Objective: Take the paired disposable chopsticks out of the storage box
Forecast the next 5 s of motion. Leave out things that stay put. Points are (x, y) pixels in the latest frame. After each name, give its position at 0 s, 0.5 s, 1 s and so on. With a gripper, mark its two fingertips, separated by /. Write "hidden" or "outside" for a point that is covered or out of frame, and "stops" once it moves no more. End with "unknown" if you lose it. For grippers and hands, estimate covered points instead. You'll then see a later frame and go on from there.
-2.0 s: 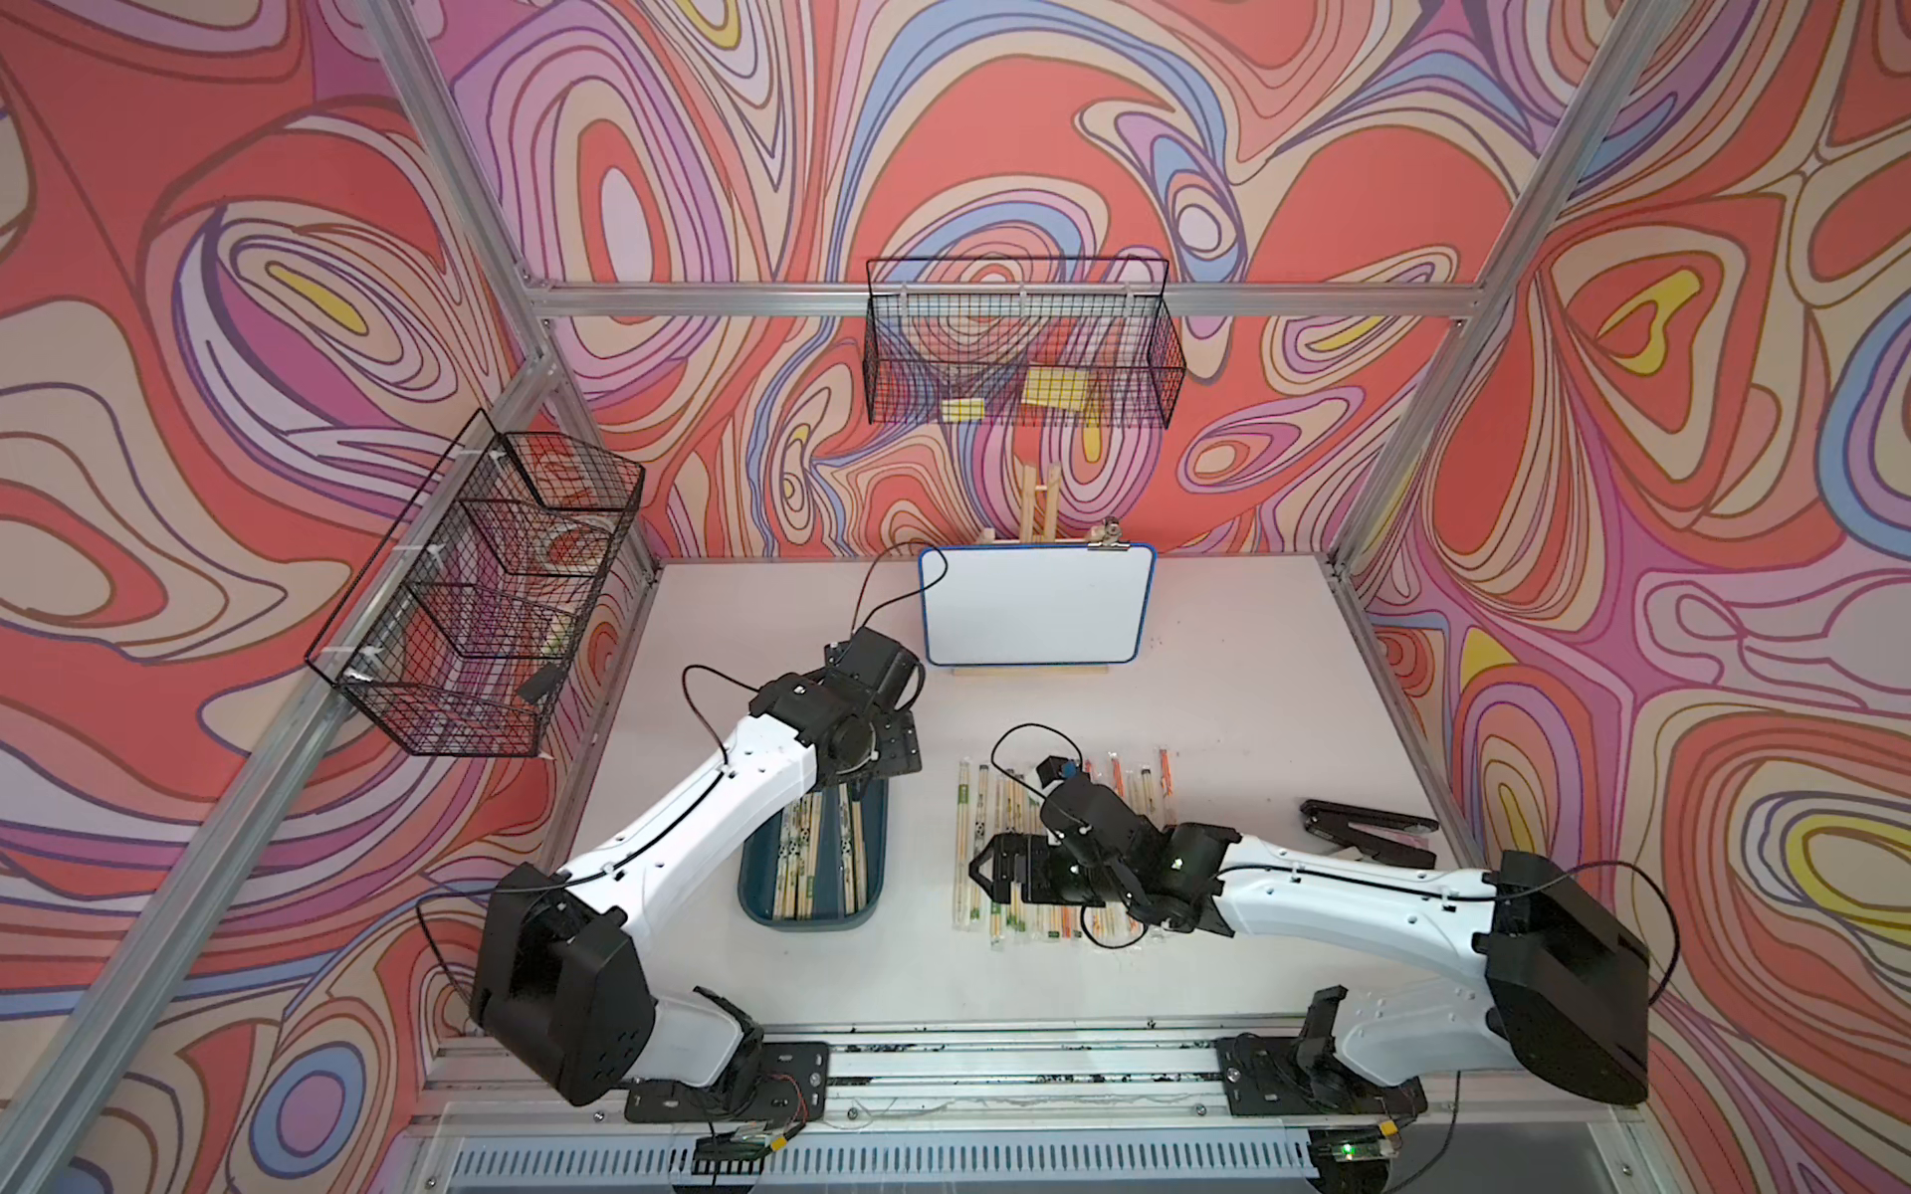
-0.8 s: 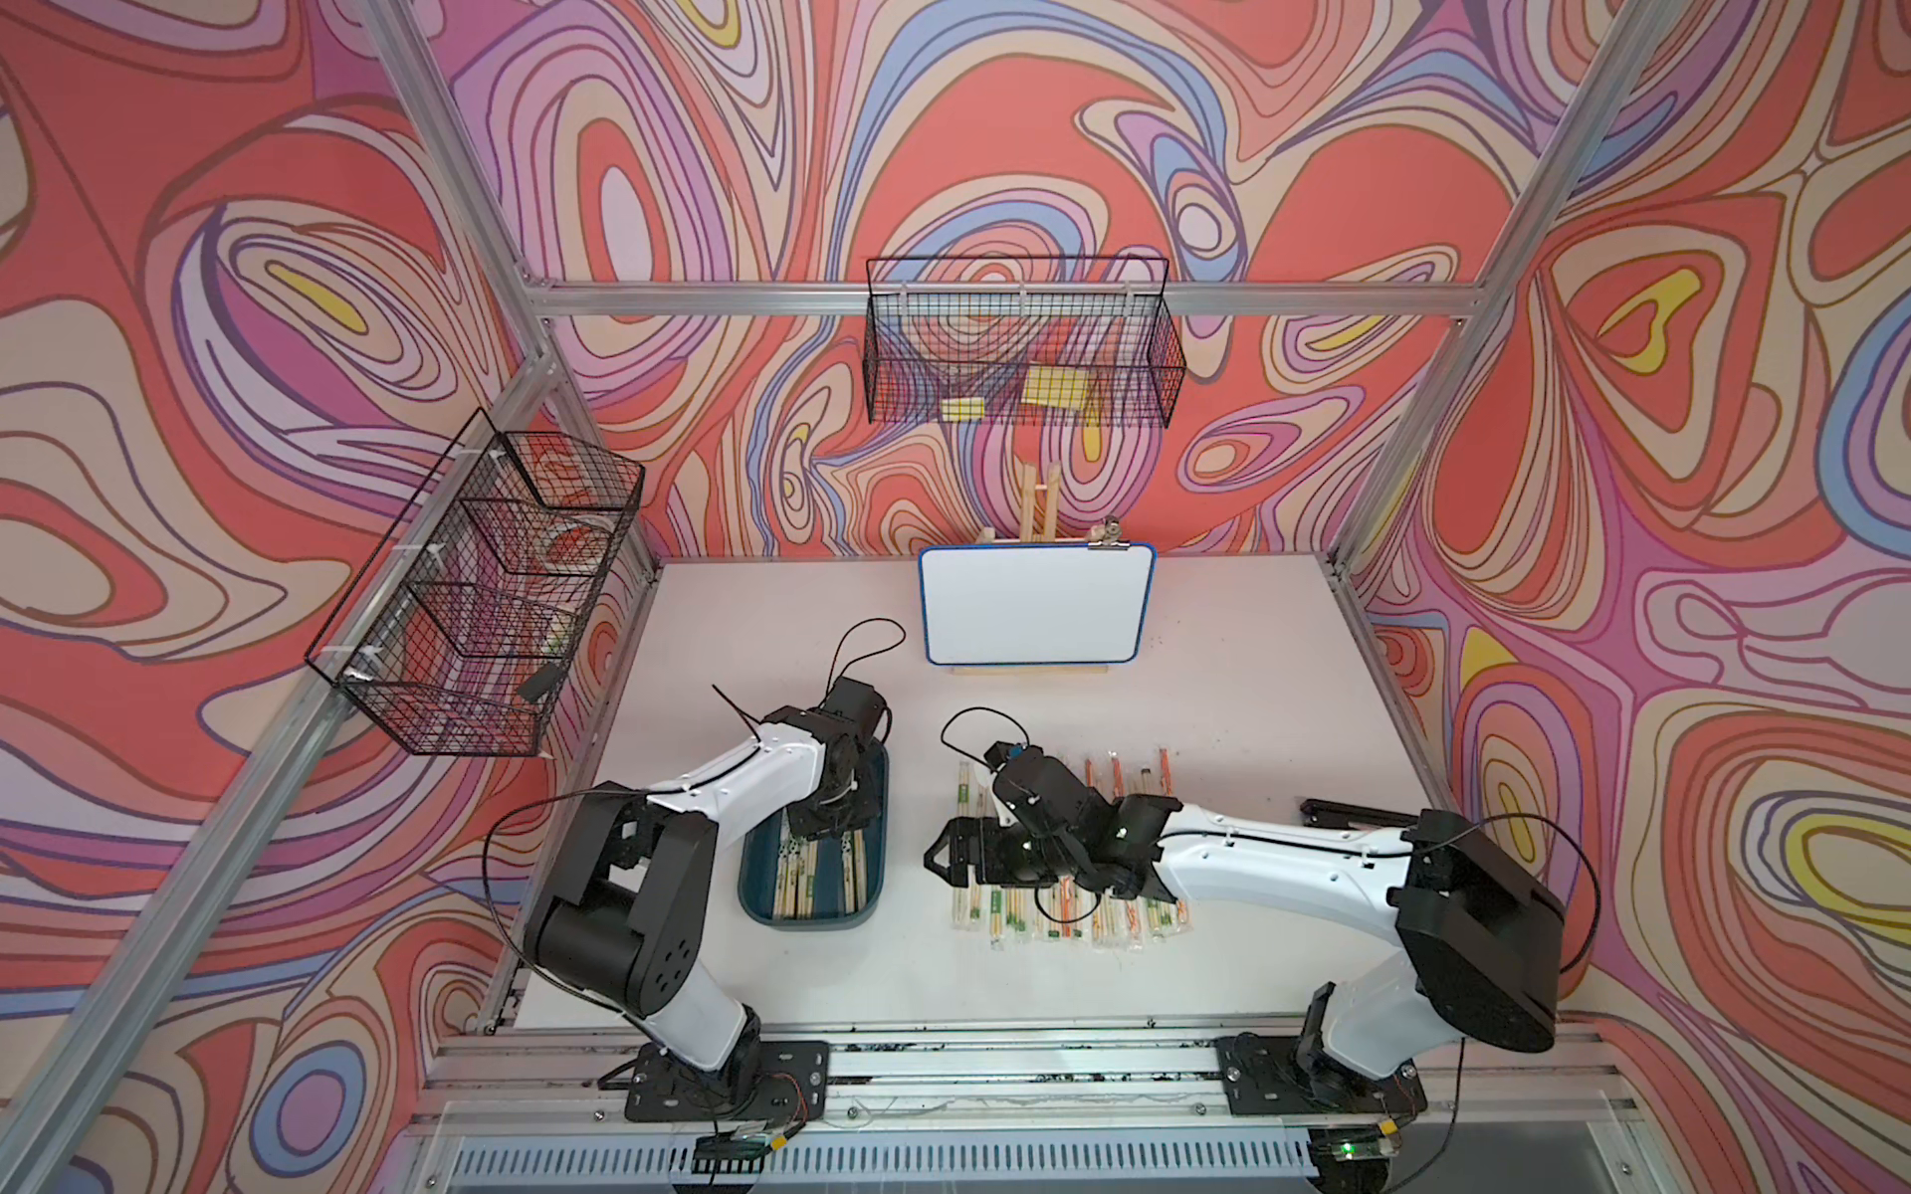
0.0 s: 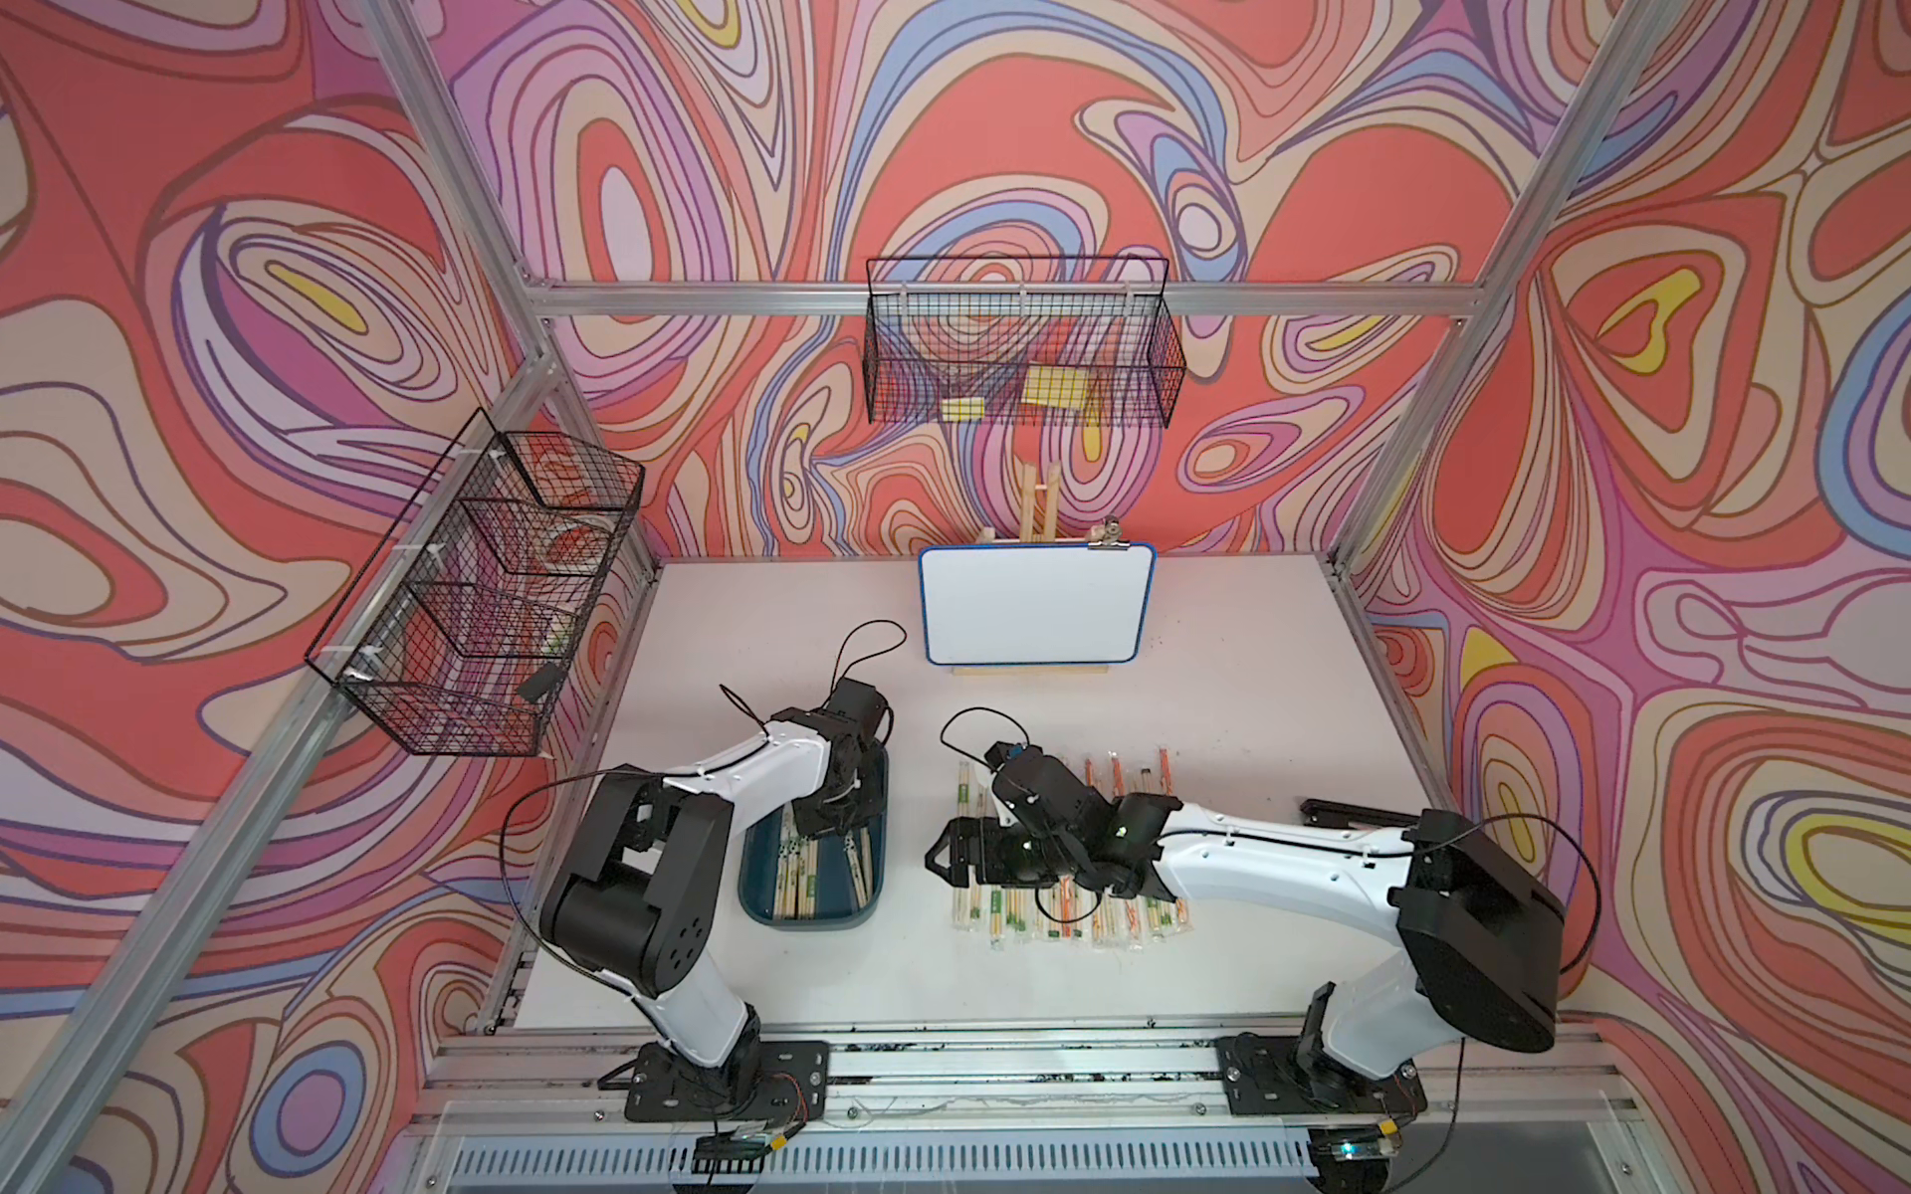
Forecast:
wrapped chopstick pair: (854, 839) (851, 836) (842, 830) (840, 822) (842, 827) (842, 830) (844, 832) (844, 825) (858, 804) (912, 825) (941, 839)
robot's left gripper: (843, 826)/(852, 823) (841, 822)/(846, 821) (835, 809)/(837, 808) (830, 781)/(832, 781) (832, 778)/(834, 778) (816, 790)/(859, 782) (831, 803)/(856, 799) (838, 800)/(846, 798) (839, 751)/(847, 749) (915, 793)/(923, 793) (941, 816)/(949, 816)
robot's right gripper: (926, 863)/(983, 866) (926, 863)/(984, 866) (926, 863)/(984, 866) (925, 861)/(981, 865) (922, 861)/(979, 864) (922, 860)/(979, 864) (922, 860)/(979, 863) (922, 860)/(979, 863) (921, 855)/(979, 856) (968, 874)/(1027, 875) (988, 882)/(1049, 884)

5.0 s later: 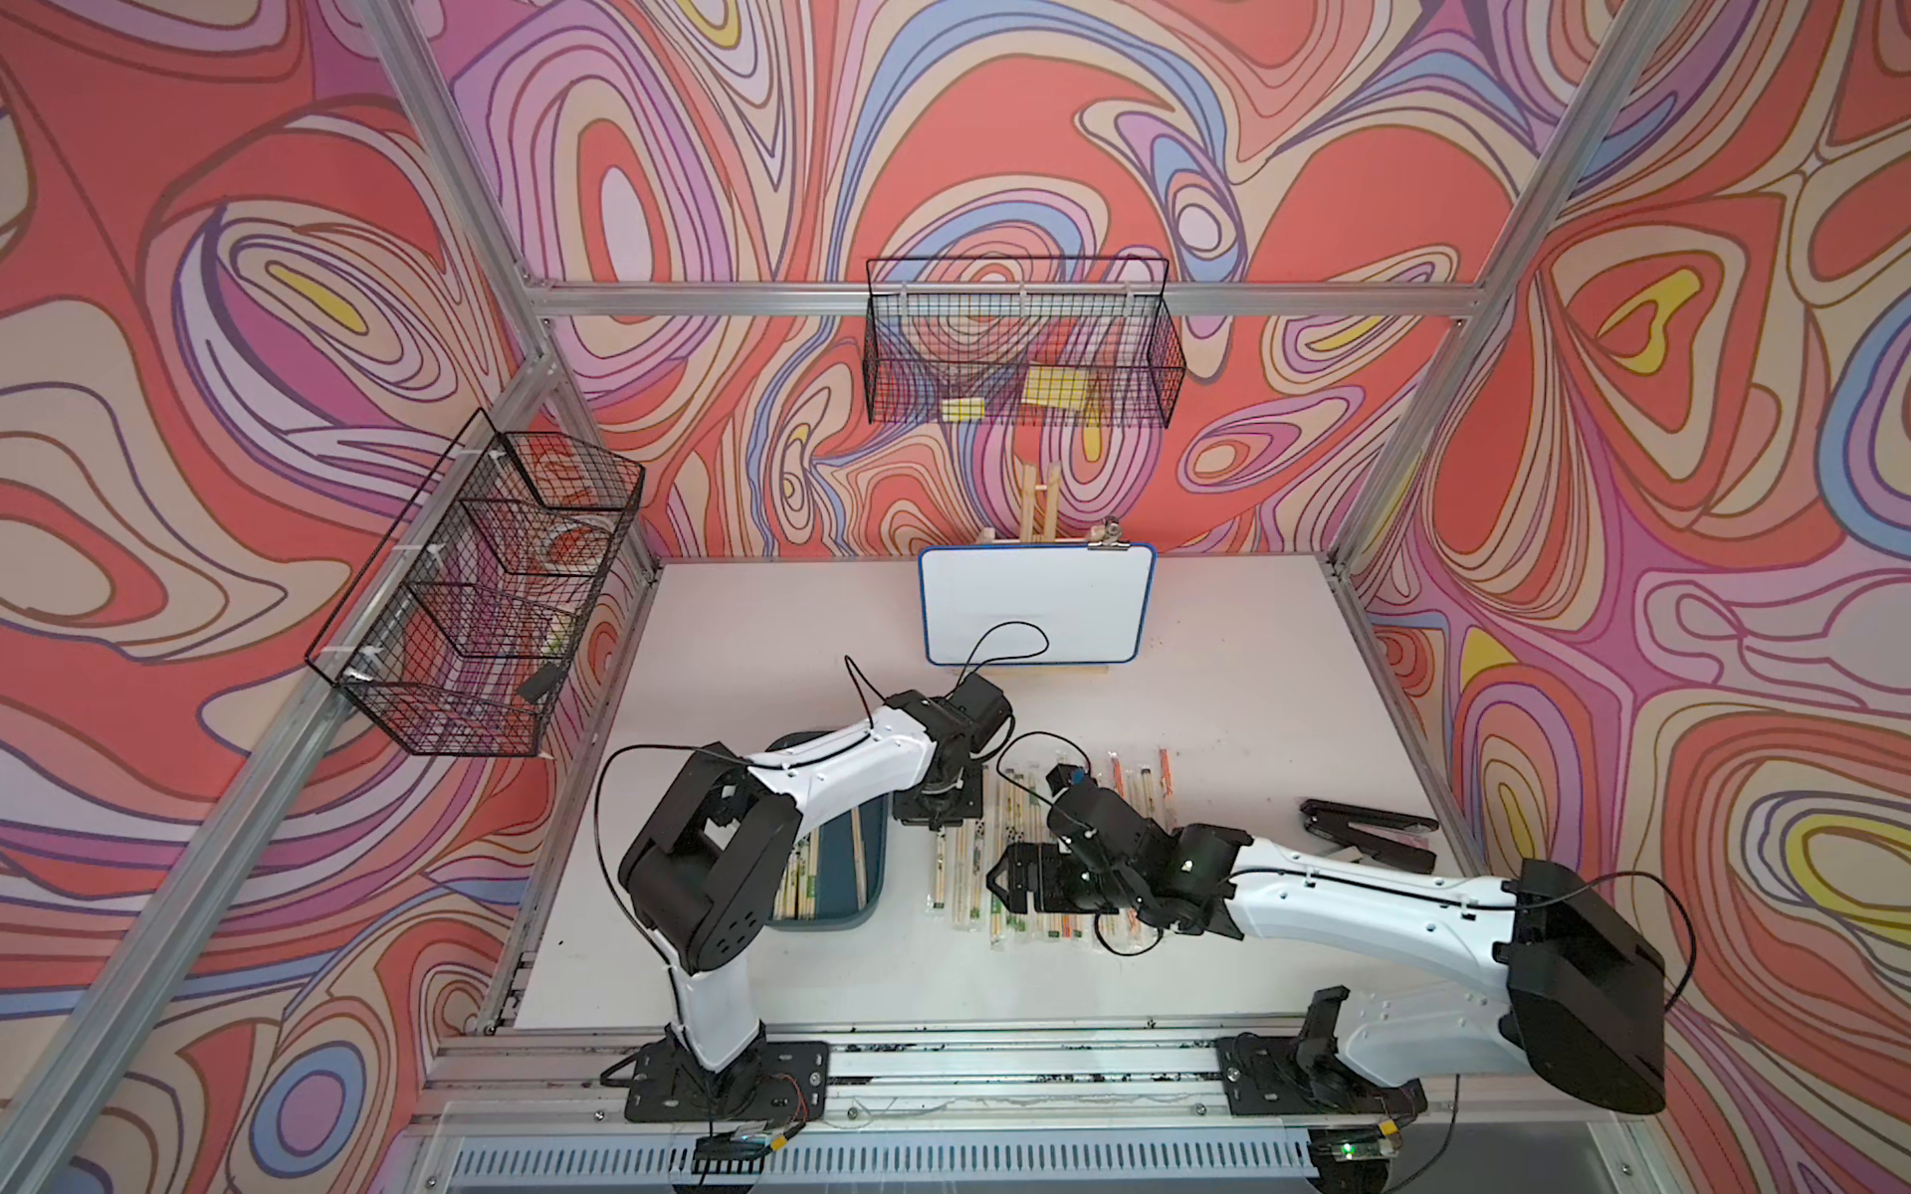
robot's left gripper: (940, 816)/(949, 816) (943, 817)/(961, 817) (938, 793)/(967, 792) (851, 786)/(890, 780) (819, 815)/(853, 808) (830, 834)/(862, 828) (852, 825)/(862, 823) (852, 825)/(858, 824) (833, 797)/(839, 796) (828, 773)/(834, 772) (867, 773)/(872, 773)
robot's right gripper: (988, 882)/(1049, 884) (989, 883)/(1050, 884) (989, 881)/(1050, 882) (951, 834)/(1016, 833) (920, 816)/(986, 815) (915, 826)/(981, 824) (915, 832)/(981, 829) (911, 832)/(976, 829) (914, 839)/(979, 836) (920, 844)/(985, 841) (943, 854)/(1009, 852)

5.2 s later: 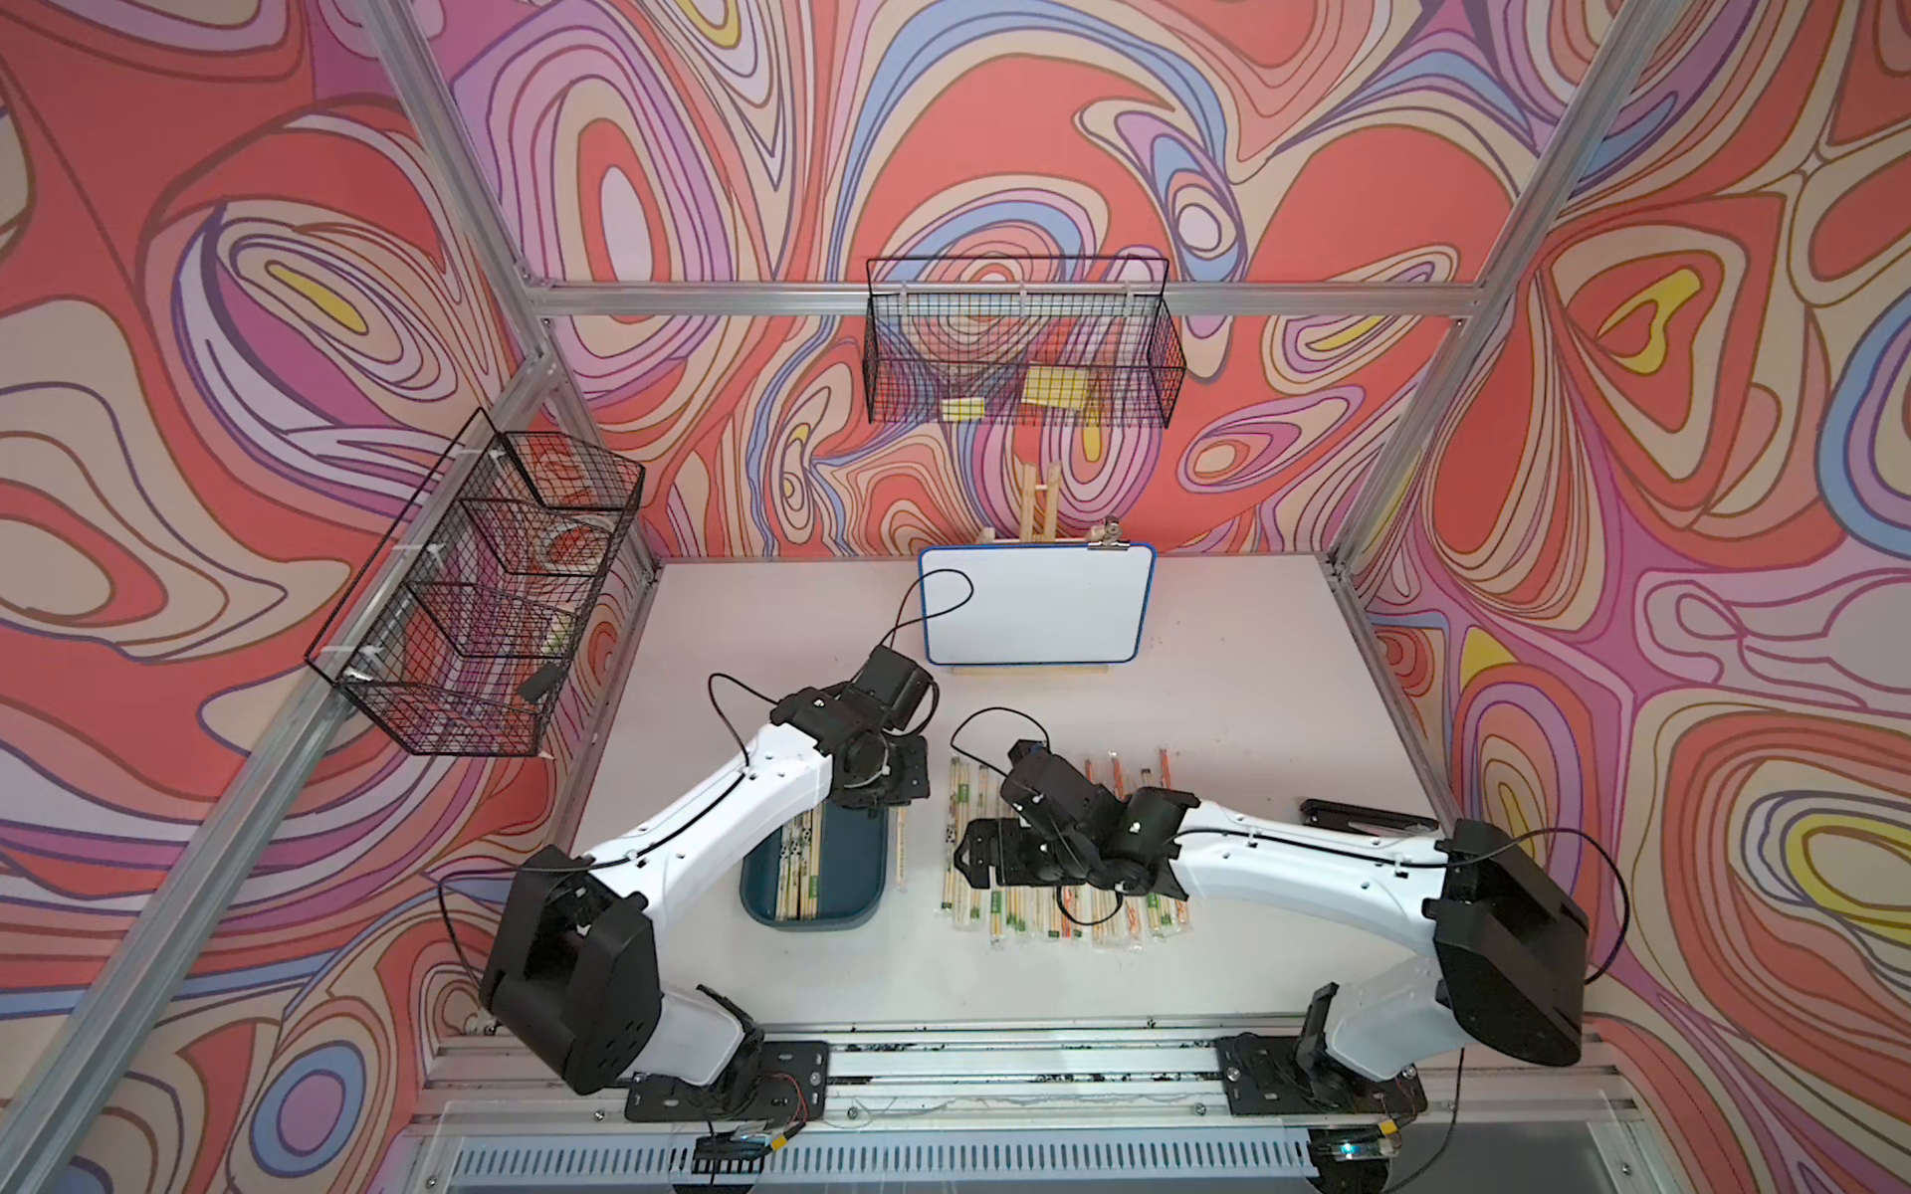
robot's left gripper: (900, 787)/(906, 787) (932, 808)/(938, 808) (936, 818)/(942, 818) (929, 820)/(951, 820) (909, 769)/(948, 767) (811, 789)/(845, 781) (807, 833)/(838, 826) (814, 834)/(843, 827) (813, 839)/(841, 833) stops

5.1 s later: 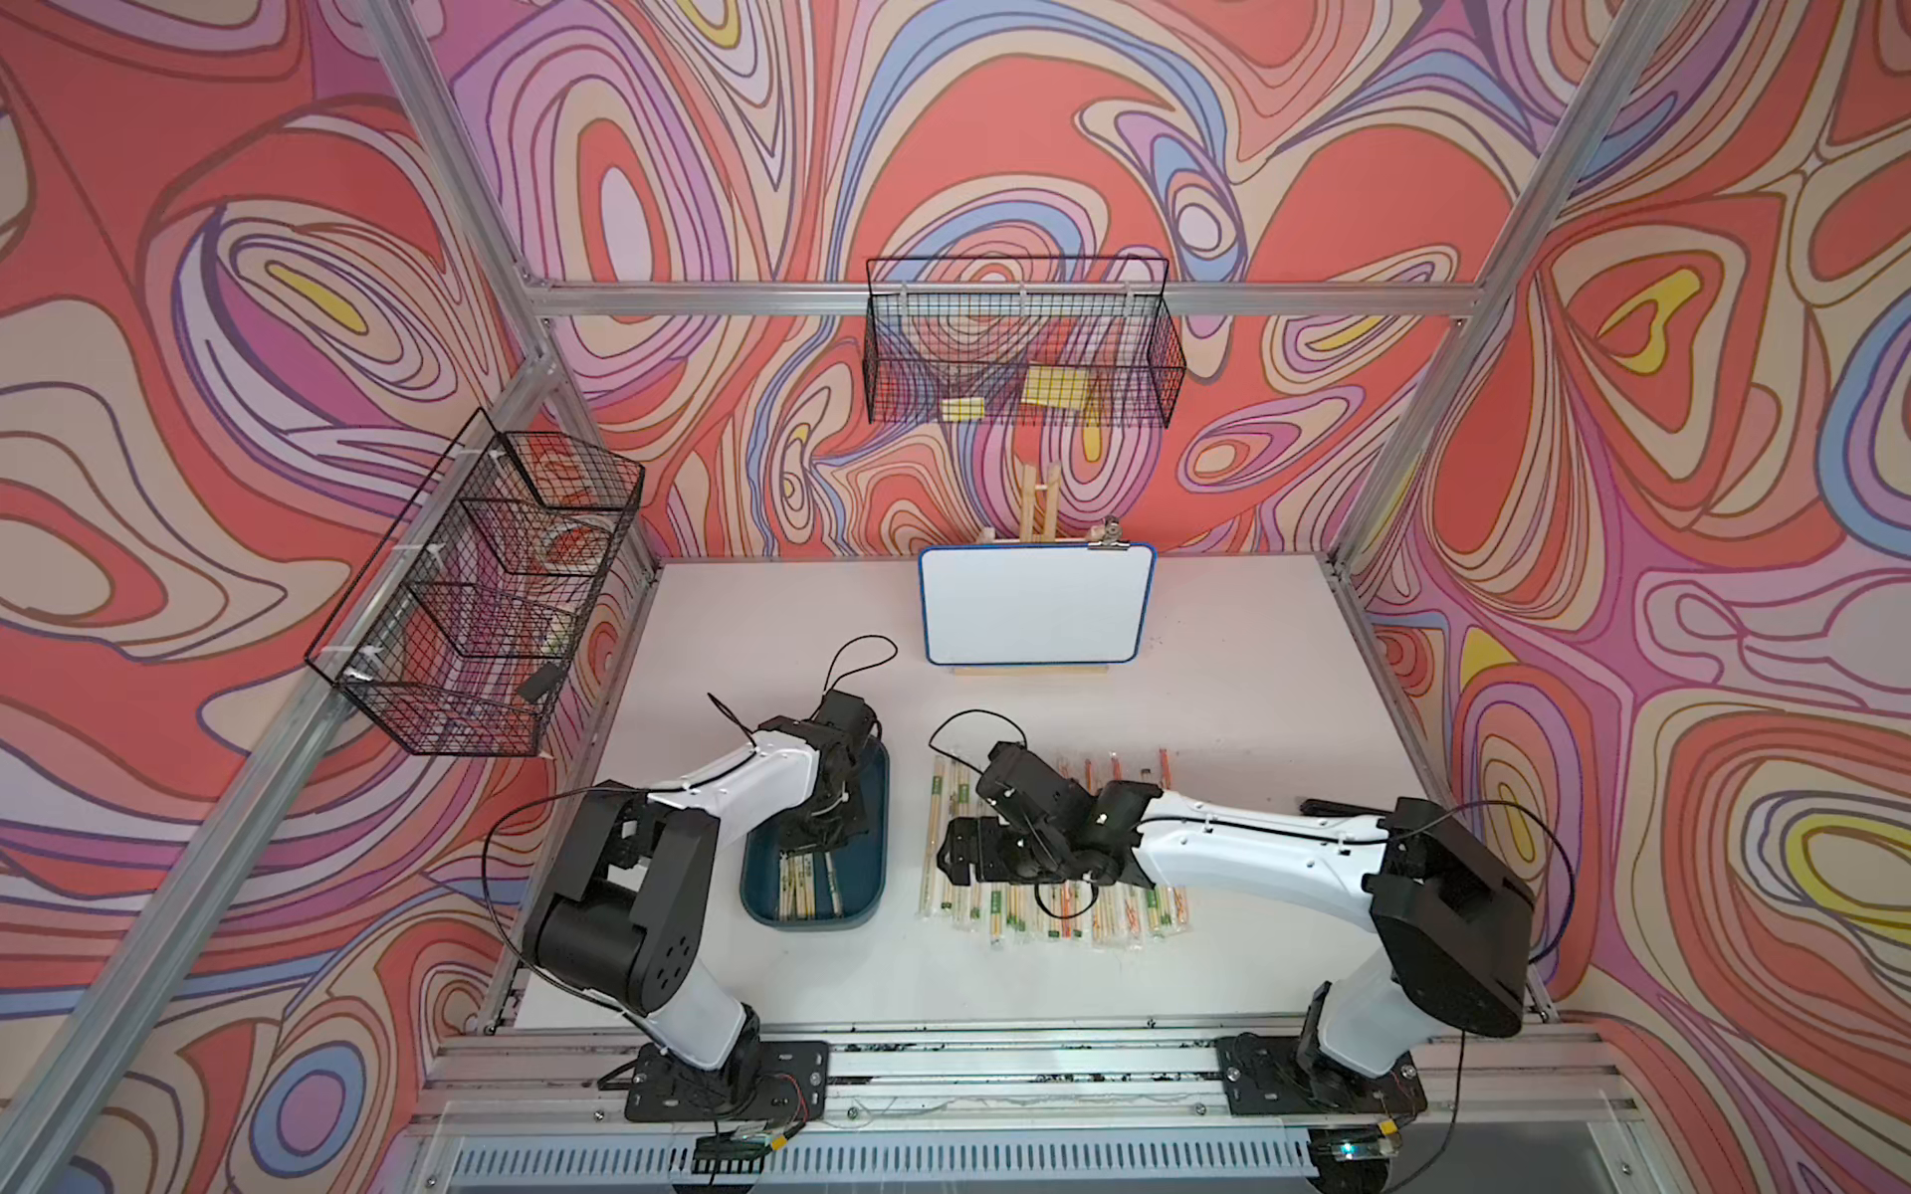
green-printed wrapped chopstick pair: (824, 842) (827, 819) (830, 797) (890, 812) (911, 827) stops
robot's left gripper: (825, 844)/(830, 842) (827, 817)/(832, 816) (827, 783)/(833, 782) (889, 792)/(894, 791) (913, 810)/(918, 810) (913, 830)/(919, 830) (929, 834)/(934, 834) (916, 821)/(948, 822) (902, 807)/(953, 806) (818, 786)/(862, 775) (794, 837)/(824, 828)
robot's right gripper: (939, 861)/(1004, 862) (938, 861)/(1003, 862) (938, 861)/(1004, 861) (958, 860)/(1024, 861) (981, 869)/(1047, 872) (985, 865)/(1052, 868) (986, 864)/(1053, 868) (988, 866)/(1055, 870) (988, 866)/(1055, 870) (977, 861)/(1043, 864) (965, 856)/(1030, 857)

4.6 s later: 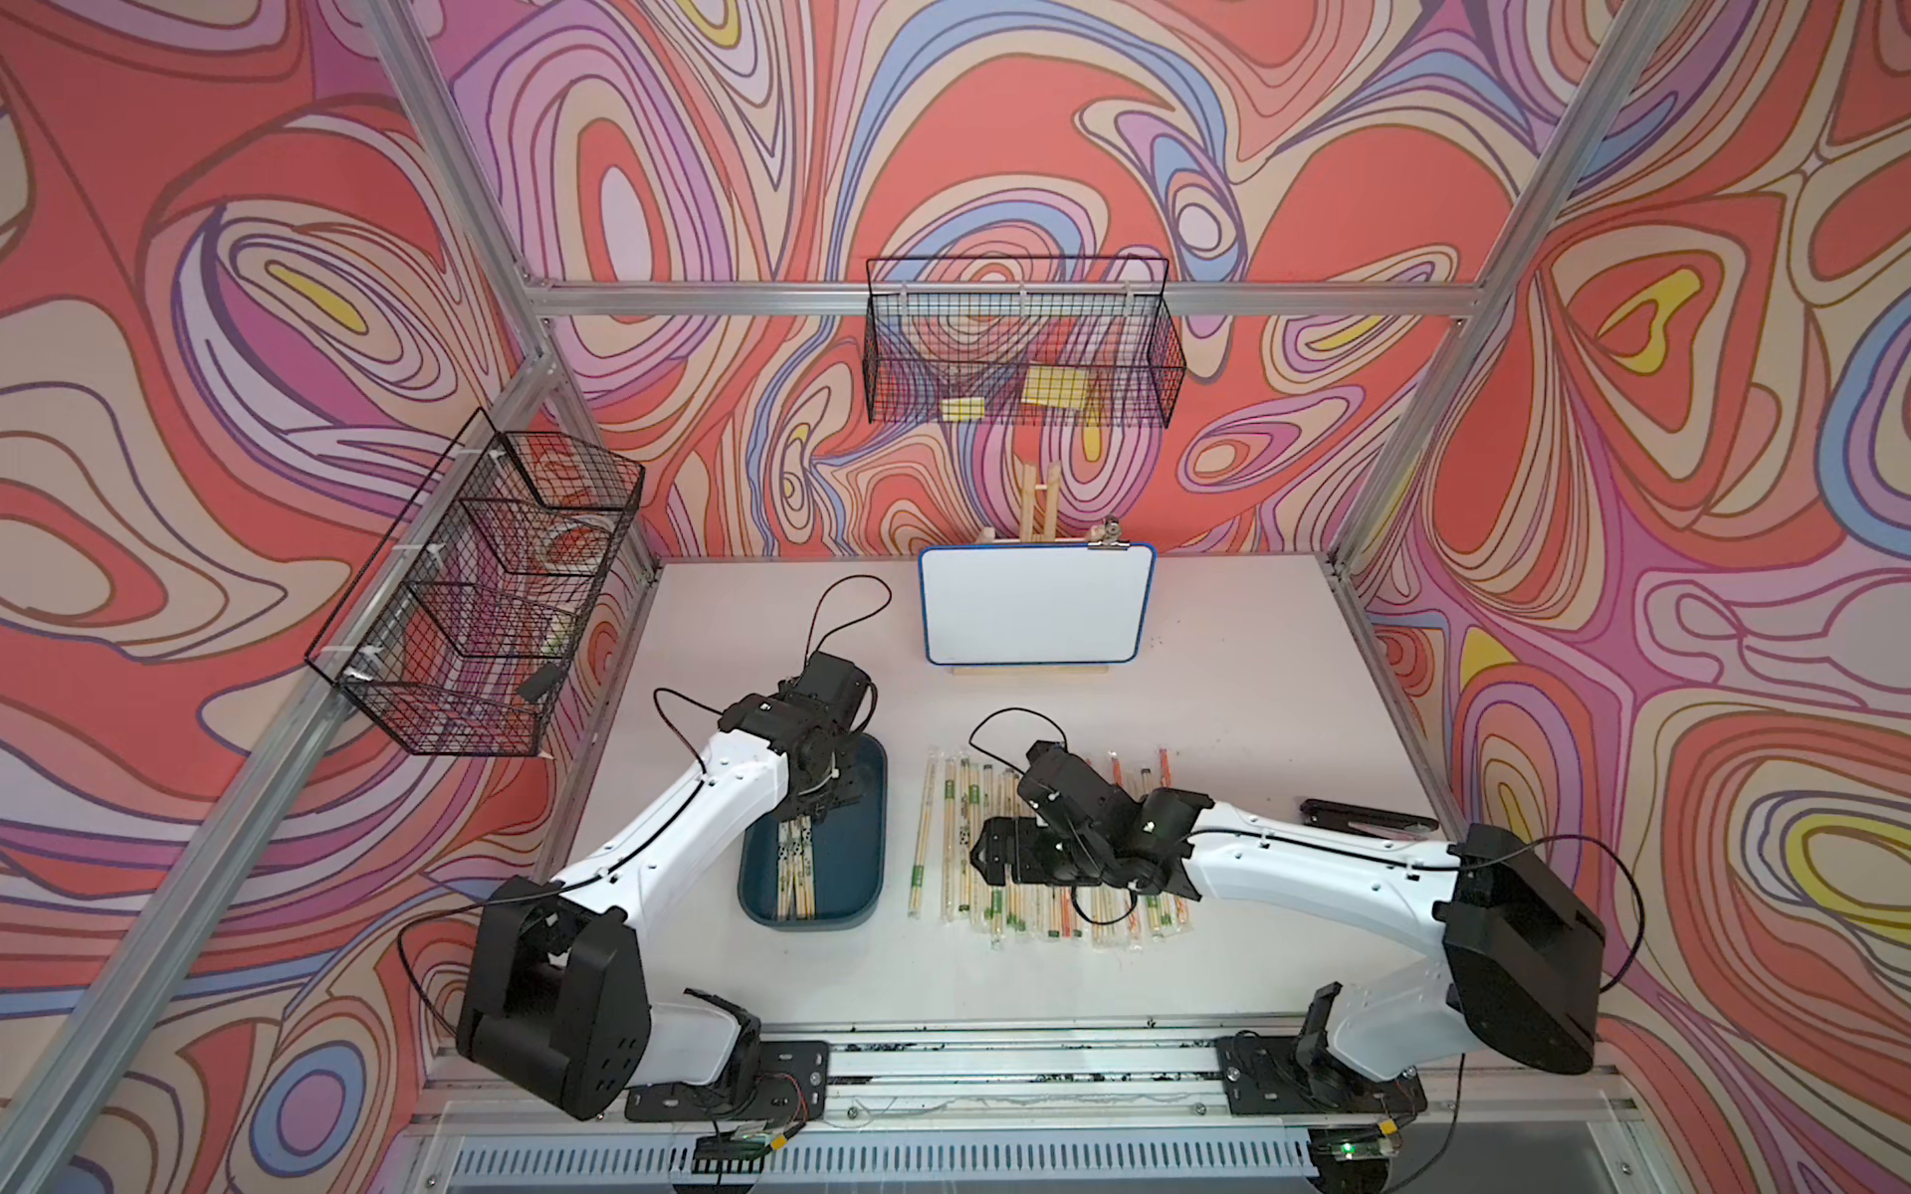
robot's left gripper: (804, 799)/(844, 789) (796, 839)/(824, 831) (802, 838)/(825, 832) (802, 839)/(824, 833) (815, 836)/(823, 833) (818, 827)/(821, 826) (819, 814)/(821, 813) (810, 825)/(834, 818) (819, 833)/(841, 827) (829, 829)/(832, 828) (827, 798)/(831, 797)
robot's right gripper: (972, 858)/(1038, 861) (964, 855)/(1029, 856) (949, 850)/(1014, 850) stops

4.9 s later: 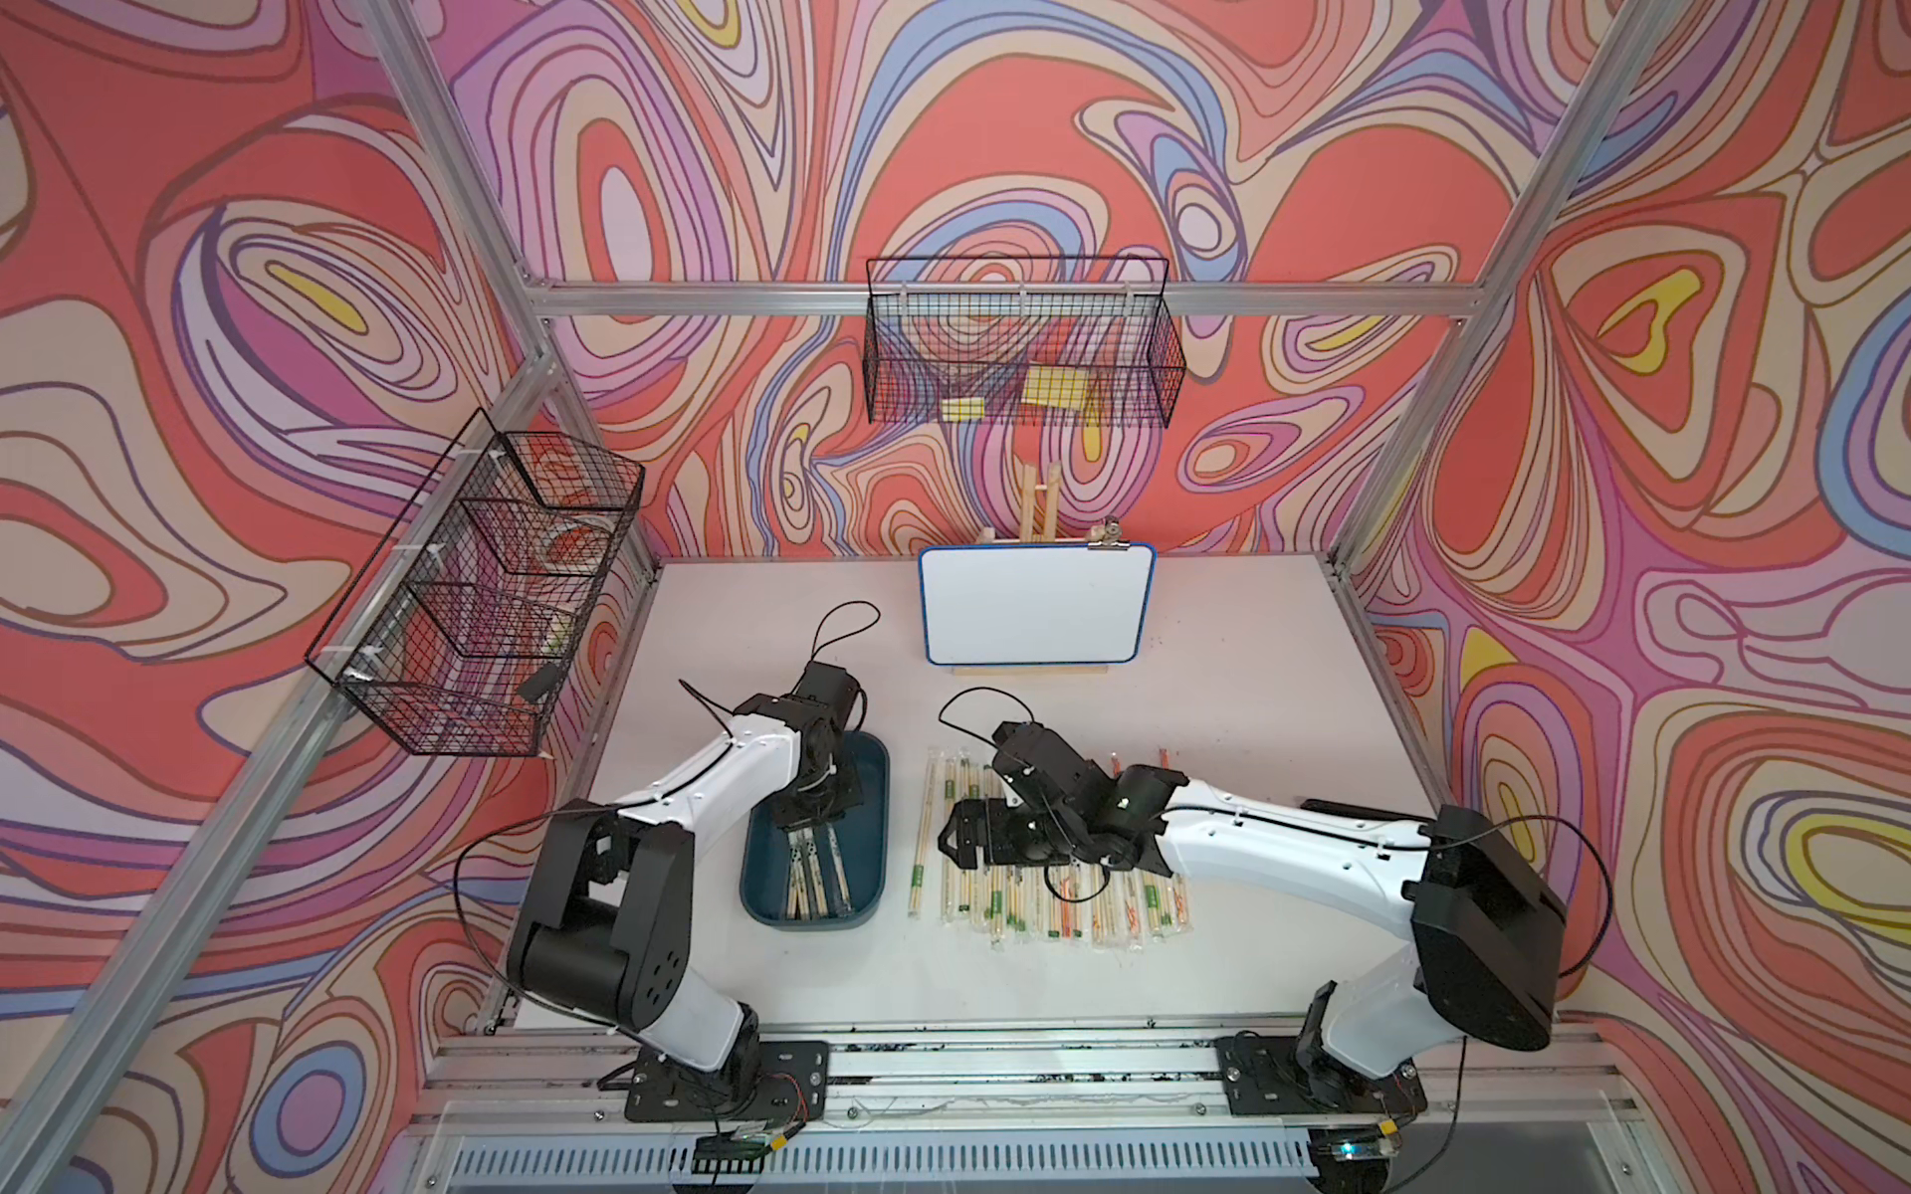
green-printed wrapped chopstick pair: (830, 836) (870, 836) (911, 836) (935, 838) stops
robot's left gripper: (828, 815)/(831, 814) (850, 777)/(854, 777) (924, 804)/(928, 804) (944, 819)/(947, 819) (944, 822)/(947, 823) (929, 828)/(951, 829) (914, 797)/(955, 797) (795, 815)/(832, 804) (782, 850)/(807, 841) (788, 853)/(809, 845) (800, 848)/(805, 845)
robot's right gripper: (940, 844)/(1004, 844) (938, 841)/(1002, 841) (969, 862)/(1033, 864) (973, 861)/(1038, 862) (980, 863)/(1045, 865) (981, 864)/(1046, 866) (982, 864)/(1047, 866) (953, 851)/(1017, 852) (936, 850)/(1000, 850) stops

